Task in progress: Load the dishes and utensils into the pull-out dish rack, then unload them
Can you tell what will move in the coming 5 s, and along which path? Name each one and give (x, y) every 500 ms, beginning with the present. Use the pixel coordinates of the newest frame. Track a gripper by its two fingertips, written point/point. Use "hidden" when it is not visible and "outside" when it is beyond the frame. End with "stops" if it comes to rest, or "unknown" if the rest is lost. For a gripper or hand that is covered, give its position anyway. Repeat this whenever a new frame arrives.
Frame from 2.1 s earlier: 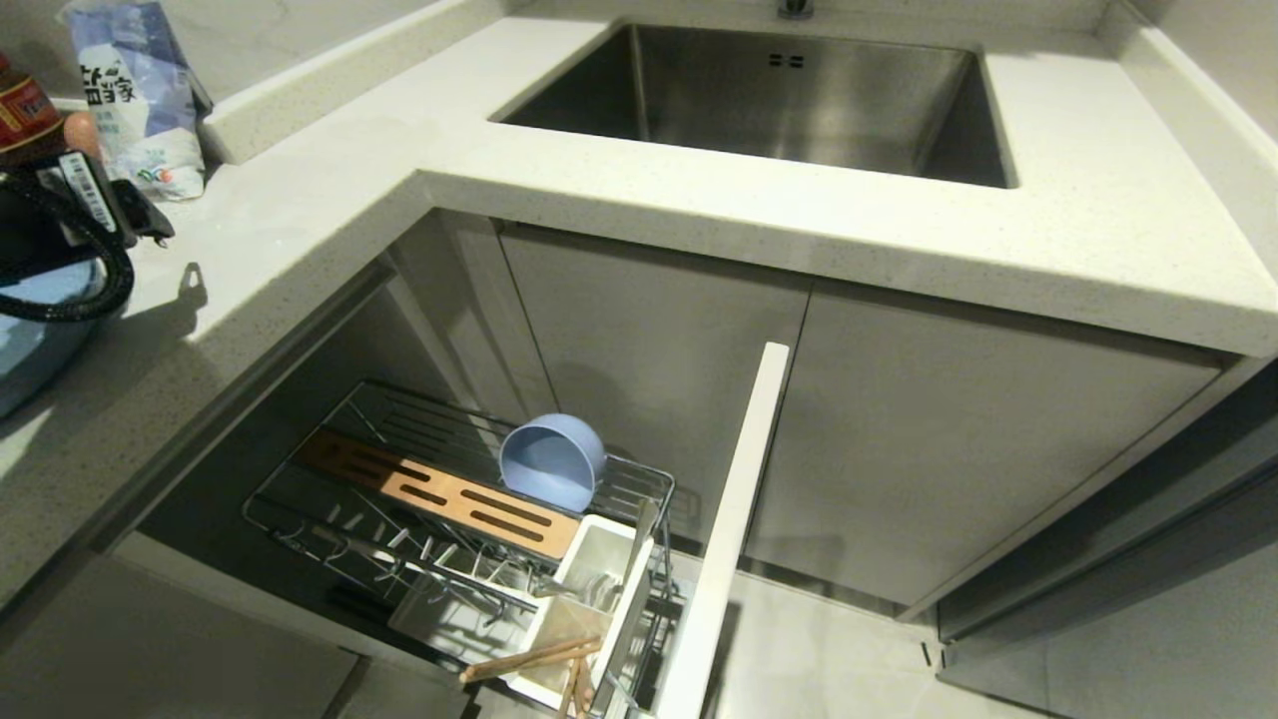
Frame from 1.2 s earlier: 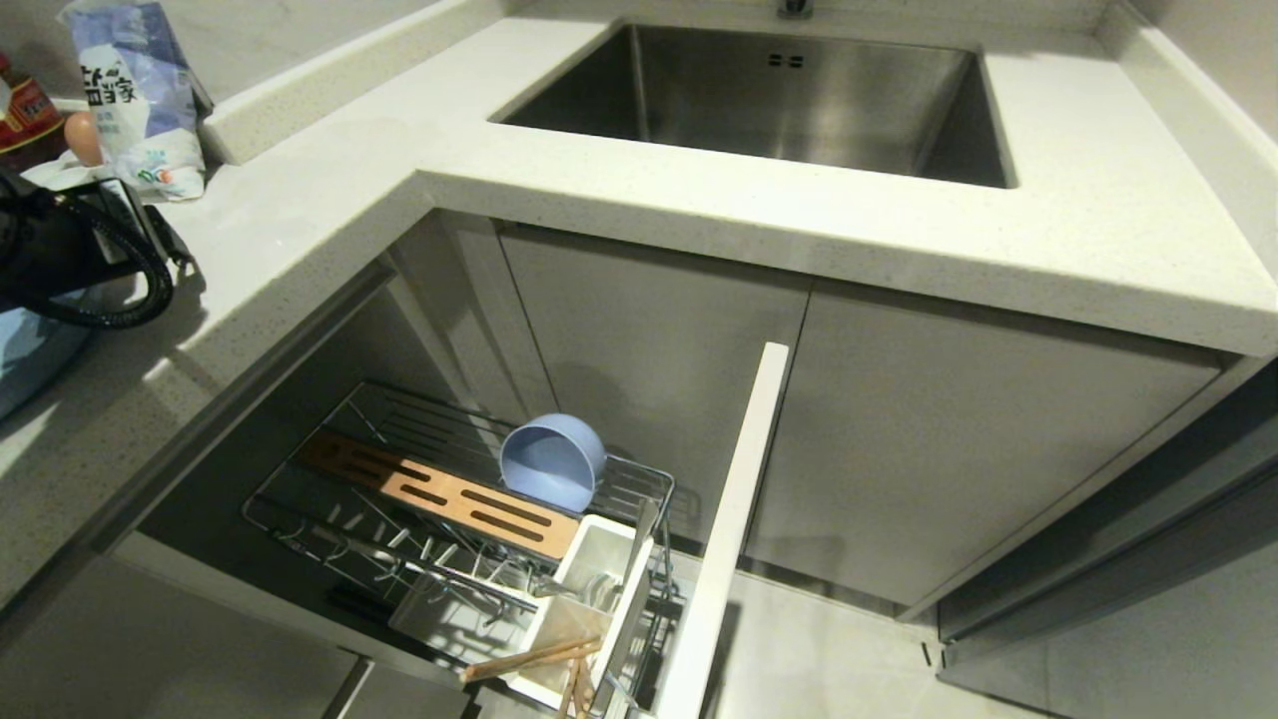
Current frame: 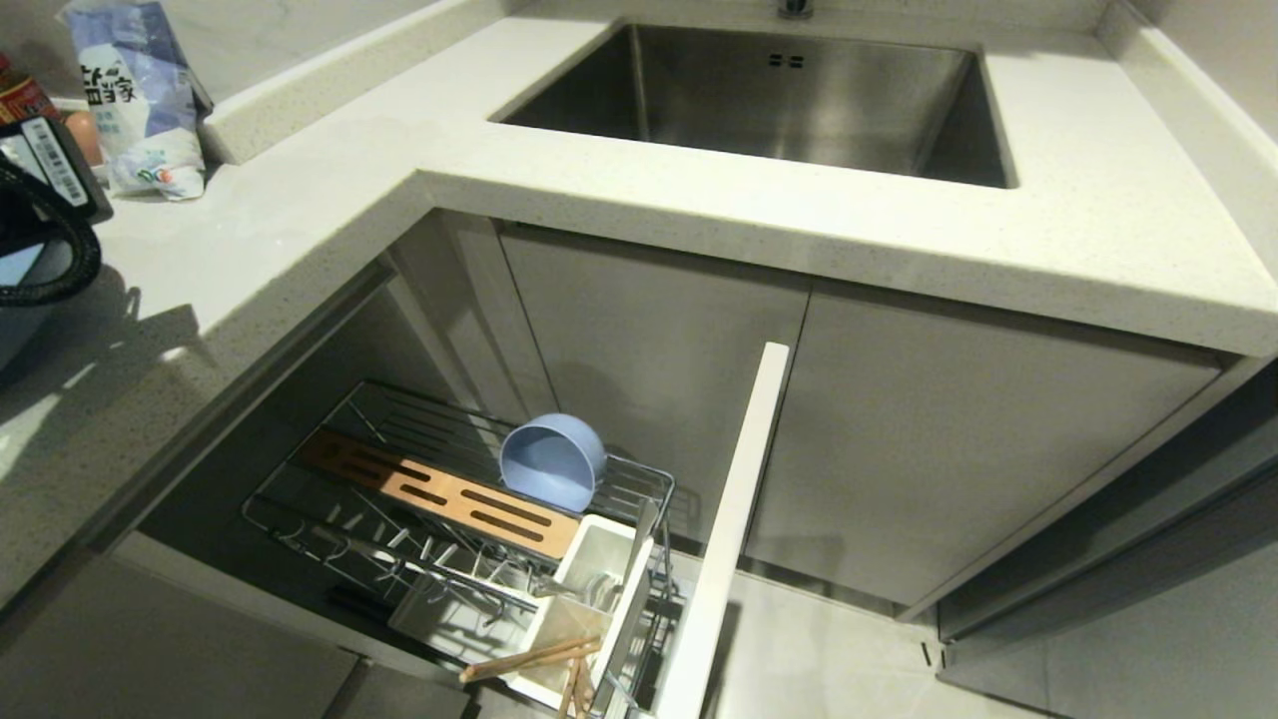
blue plate: (0, 296) hidden (0, 130) (199, 180) (392, 325) (447, 462) (464, 488) (467, 536) stops
robot's left gripper: (57, 219)/(61, 218) outside outside outside (340, 158)/(341, 154) (391, 326)/(392, 324) (411, 361)/(411, 359) (436, 412)/(436, 410) (446, 421)/(446, 420) (426, 385)/(426, 383) (415, 403)/(415, 401)

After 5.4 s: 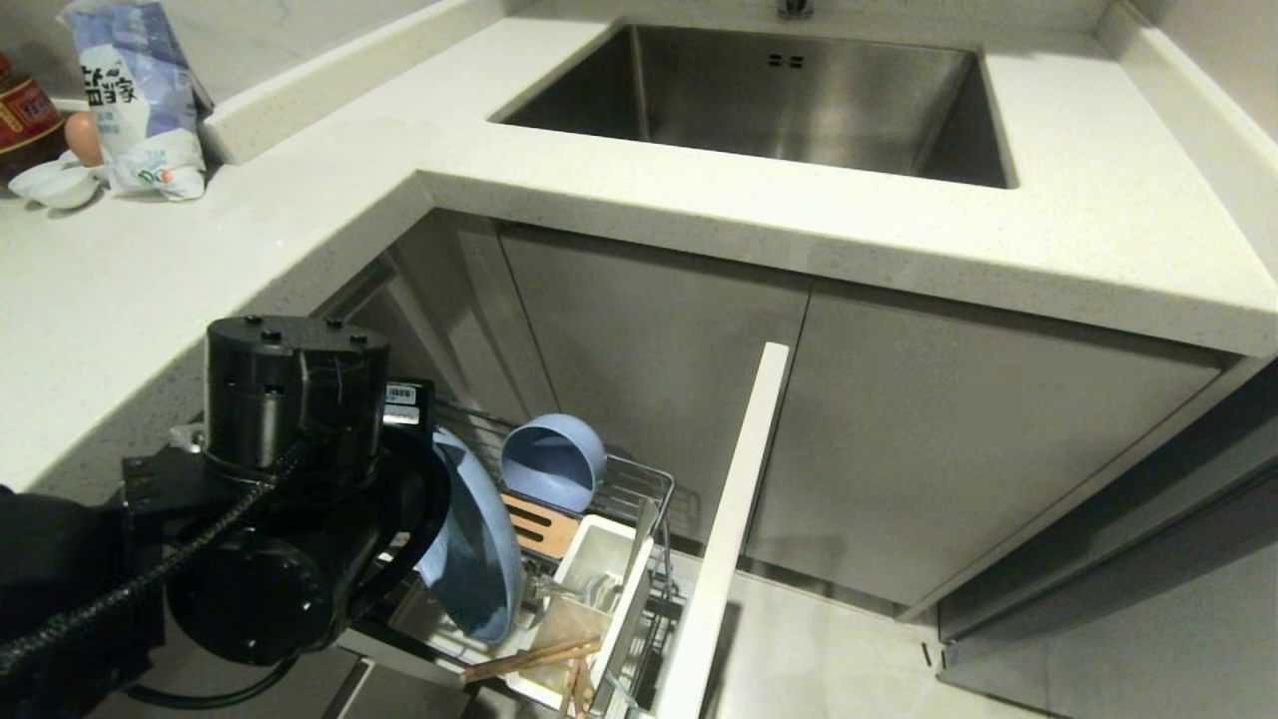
blue plate: (461, 535) (463, 507) (459, 519) (459, 531) (465, 516) (480, 518) (480, 525) (475, 531) (468, 538) (457, 546) (453, 547)
robot's left gripper: (418, 416)/(418, 414) (401, 394)/(401, 392) (388, 410)/(388, 408) (394, 417)/(394, 416) (390, 407)/(390, 405) (402, 420)/(402, 419) (399, 435)/(399, 433) (398, 453)/(398, 452) (404, 465)/(404, 464) (400, 497)/(406, 449) (372, 526)/(389, 433)

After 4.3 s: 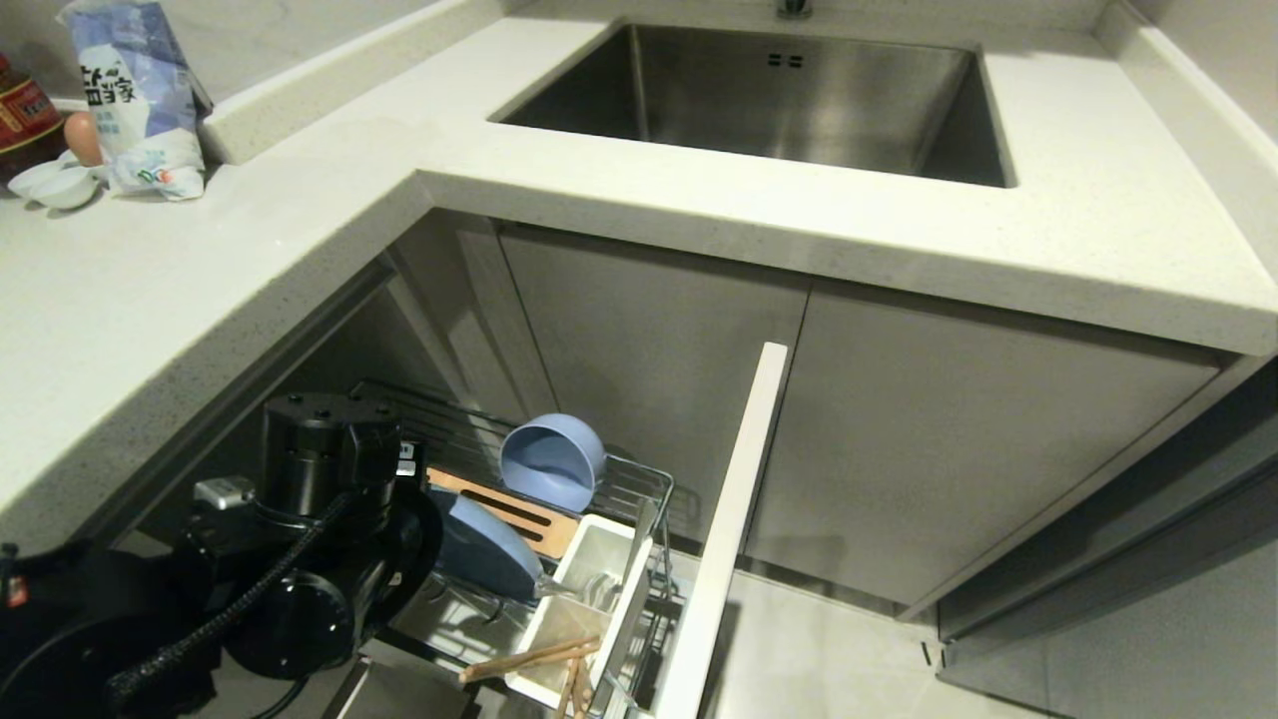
robot's left gripper: (404, 480)/(407, 457) (381, 518)/(394, 438) (360, 537)/(385, 429) (316, 427)/(318, 419) (5, 192)/(5, 189) outside outside outside outside outside outside

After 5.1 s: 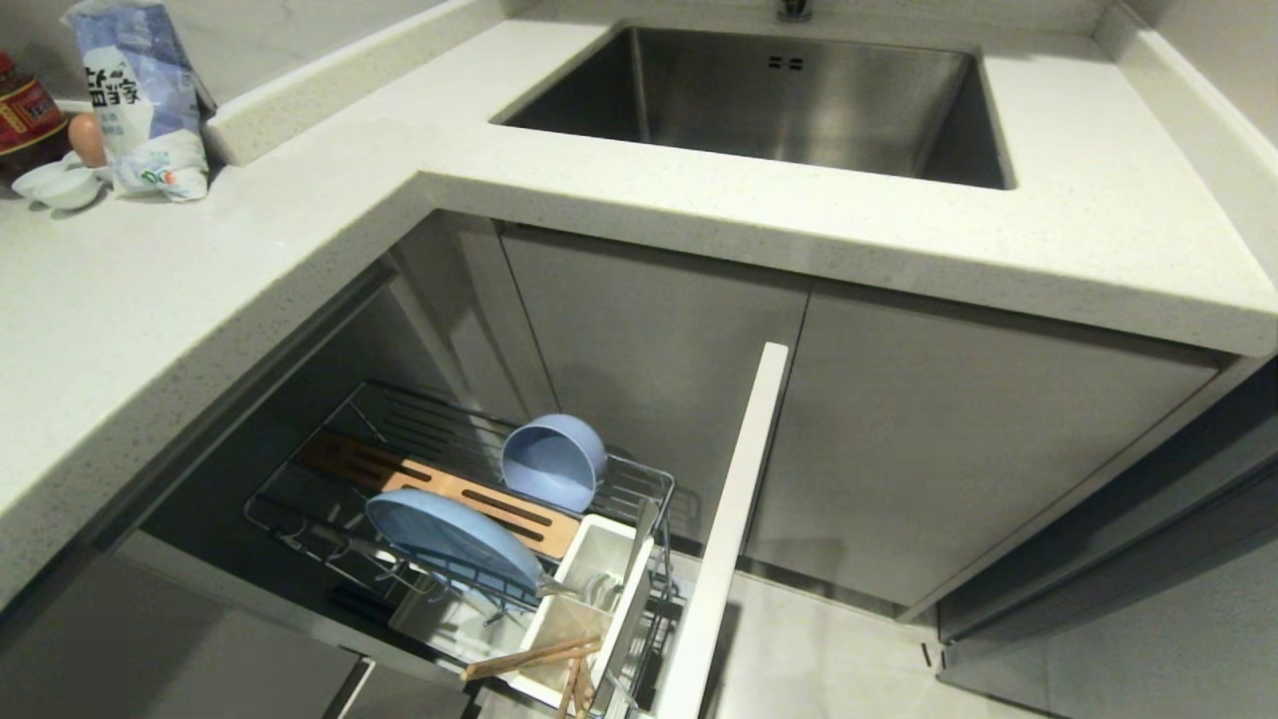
robot's left gripper: outside outside outside (116, 184)/(118, 182) (282, 358)/(284, 357) (346, 519)/(383, 497) (356, 574)/(453, 515) (420, 560)/(517, 494) (422, 535)/(517, 469) (449, 517)/(487, 490) (463, 498)/(478, 486)

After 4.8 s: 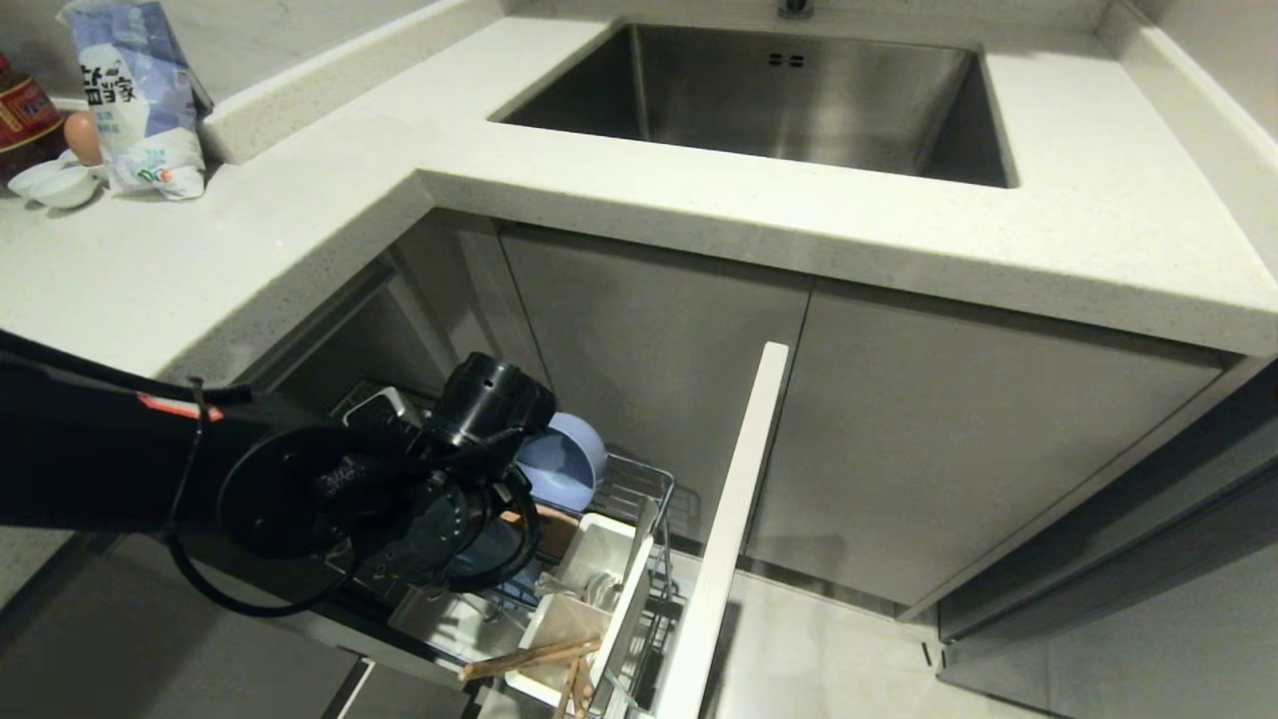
blue plate: (453, 543) (457, 528) (457, 477) (336, 316) hidden hidden hidden hidden hidden hidden (0, 364)
robot's left gripper: (462, 504)/(477, 493) (466, 476)/(481, 465) (472, 426)/(481, 419) (354, 264)/(364, 254) (71, 112)/(83, 104) outside outside outside outside outside outside

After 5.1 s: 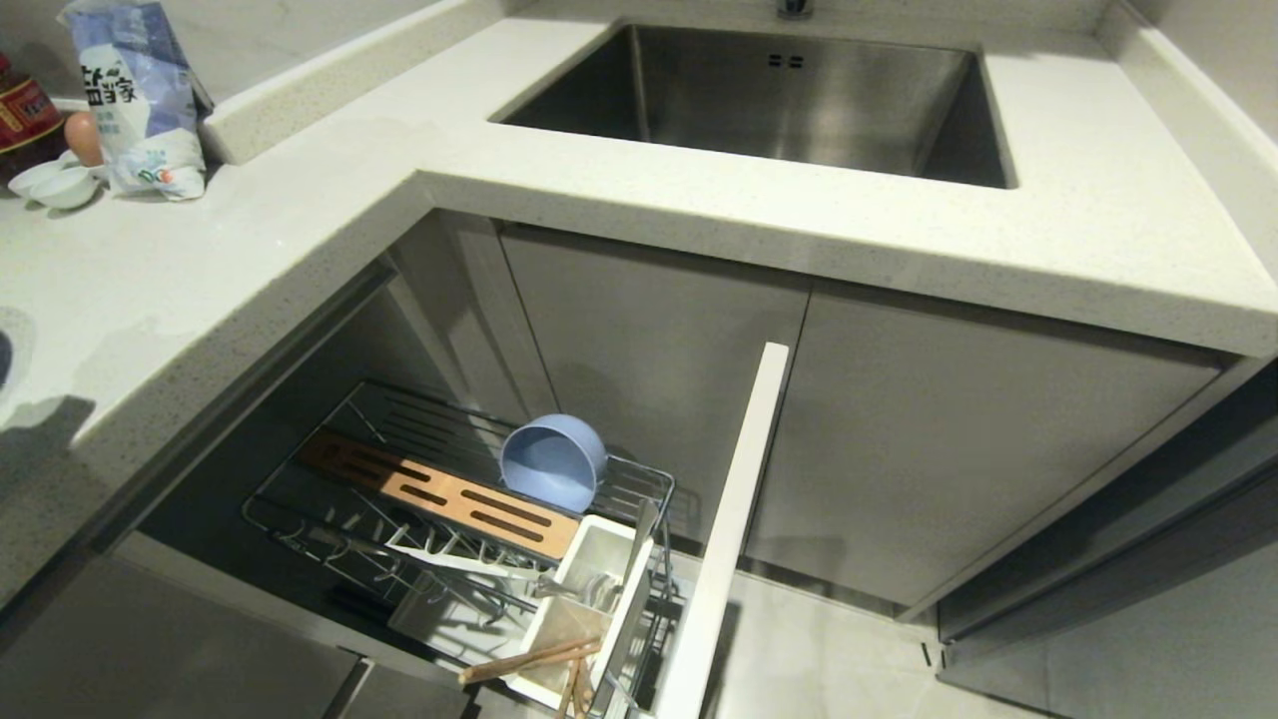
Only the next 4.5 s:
robot's left gripper: outside outside outside/(77, 355) (11, 142)/(56, 107) (313, 278)/(314, 276) (473, 346)/(475, 345) (536, 427)/(557, 416) (556, 449)/(614, 416) (564, 437)/(632, 402) (567, 435)/(624, 408)

